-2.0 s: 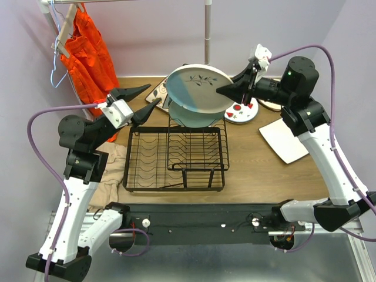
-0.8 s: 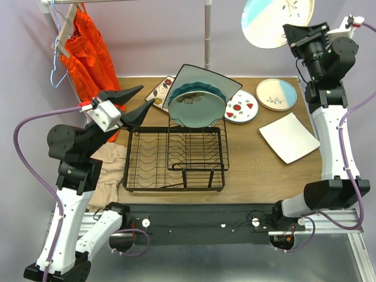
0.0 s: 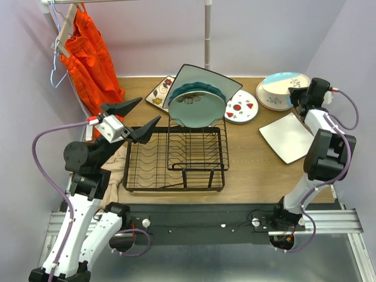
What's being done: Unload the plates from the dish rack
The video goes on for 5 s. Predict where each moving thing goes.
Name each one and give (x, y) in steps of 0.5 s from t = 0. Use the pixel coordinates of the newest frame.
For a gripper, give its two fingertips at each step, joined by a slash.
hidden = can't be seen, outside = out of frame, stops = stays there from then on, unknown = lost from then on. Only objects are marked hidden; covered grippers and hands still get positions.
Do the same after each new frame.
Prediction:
blue and cream plate with leaf sprig: (286, 83) (280, 91) (280, 90) (280, 92) (279, 93) stops
robot's left gripper: (144, 98)/(161, 114) (144, 101)/(161, 117) (143, 101)/(160, 116) (143, 101)/(160, 116) (143, 100)/(160, 116) (143, 100)/(160, 116) (143, 100)/(160, 116) (145, 101)/(161, 117) (151, 103)/(165, 119) stops
robot's right gripper: (290, 89)/(290, 91) (285, 96)/(285, 98) (286, 90)/(285, 99) (284, 98)/(286, 106) (284, 101)/(286, 108) (285, 104)/(287, 109) (286, 103)/(288, 108) (290, 64)/(301, 73) (259, 94)/(273, 89) (226, 116)/(233, 99) (215, 118)/(219, 102)

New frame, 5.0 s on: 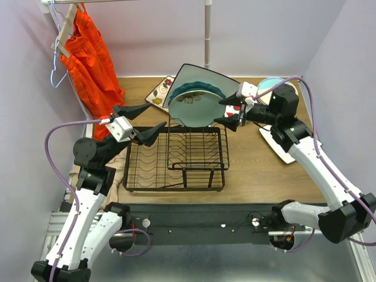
mint green plate with flower: (197, 109) (197, 109) (197, 109) (197, 109) (197, 109) (197, 109) (197, 109) (197, 109) (196, 110) (197, 108) (197, 95)
robot's right gripper: (215, 118)/(219, 102) (215, 116)/(219, 99) (215, 107)/(221, 91) (216, 106)/(222, 91) (216, 106)/(221, 93) (213, 107)/(216, 98) (207, 107)/(210, 99) (207, 106)/(209, 98) (207, 103)/(207, 100) (207, 98)/(208, 95) (209, 86)/(210, 83)

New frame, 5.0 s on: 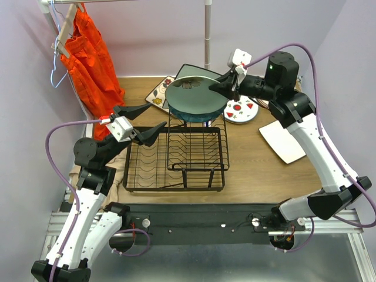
mint green plate with flower: (197, 95) (195, 70) (241, 23) (252, 58) (262, 92) (264, 124) (256, 150) (252, 154) (251, 153) (248, 152) (246, 151)
robot's right gripper: (209, 86)/(210, 83) (212, 61)/(213, 59) (259, 20)/(261, 20) (295, 55)/(295, 57) (290, 94)/(290, 96) (275, 134)/(275, 136) (267, 156)/(268, 158) (264, 161)/(265, 163) (263, 156)/(264, 158) (256, 152)/(257, 154) (256, 152)/(257, 154)

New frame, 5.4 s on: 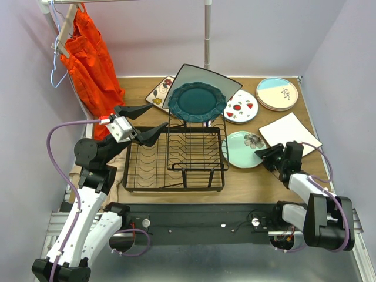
mint green plate with flower: (244, 150) (244, 149) (243, 145) stops
robot's right gripper: (257, 151)/(259, 157) (261, 152)/(265, 159) (261, 150)/(262, 152) (260, 145)/(263, 150) (268, 127)/(273, 133) (238, 109)/(245, 108) (223, 106)/(230, 99) (219, 101)/(227, 92) (212, 106)/(218, 96) (212, 104)/(215, 98) (214, 99)/(214, 99)

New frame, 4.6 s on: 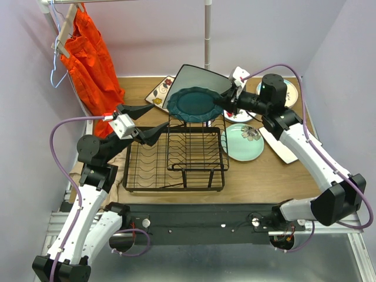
dark teal scalloped plate: (196, 105) (196, 100) (196, 96) (201, 91) (211, 62) (241, 60) (274, 62) (281, 88) (275, 125) (272, 145) (271, 154)
robot's left gripper: (156, 105)/(168, 121) (156, 105)/(168, 121) (155, 105)/(168, 121) (155, 105)/(168, 121) (155, 105)/(168, 121) (155, 105)/(168, 121) (155, 105)/(168, 121) (155, 105)/(168, 121) (153, 105)/(166, 122) (159, 99)/(169, 112) (210, 107)/(215, 119)
robot's right gripper: (213, 101)/(214, 98) (214, 99)/(214, 99) (215, 90)/(215, 90) (224, 91)/(224, 91) (234, 73)/(234, 73) (251, 39)/(251, 39) (293, 54)/(293, 54) (286, 113)/(286, 113) (276, 162)/(276, 162) (289, 141)/(289, 141) (293, 141)/(293, 141)

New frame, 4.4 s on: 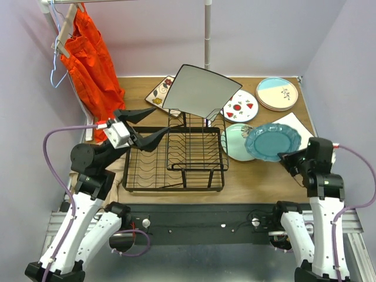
dark teal scalloped plate: (273, 142) (271, 151) (270, 161) (267, 166) (266, 167) (268, 170) (267, 170) (266, 172) (264, 175) (260, 174) (258, 174)
robot's left gripper: (157, 107)/(170, 125) (203, 104)/(207, 117) (203, 102)/(210, 113) (194, 103)/(203, 114) (184, 97)/(193, 107) (183, 98)/(192, 107) (182, 97)/(191, 106) (182, 96)/(191, 106) (182, 96)/(191, 105) (179, 94)/(188, 103) (178, 93)/(186, 103)
robot's right gripper: (281, 155)/(281, 155) (296, 134)/(296, 134) (279, 172)/(279, 172) (274, 178)/(274, 178) (272, 179)/(272, 179) (276, 182)/(276, 182) (274, 182)/(274, 182) (273, 184)/(273, 184) (272, 187)/(273, 188) (270, 182)/(272, 187) (268, 186)/(270, 191)

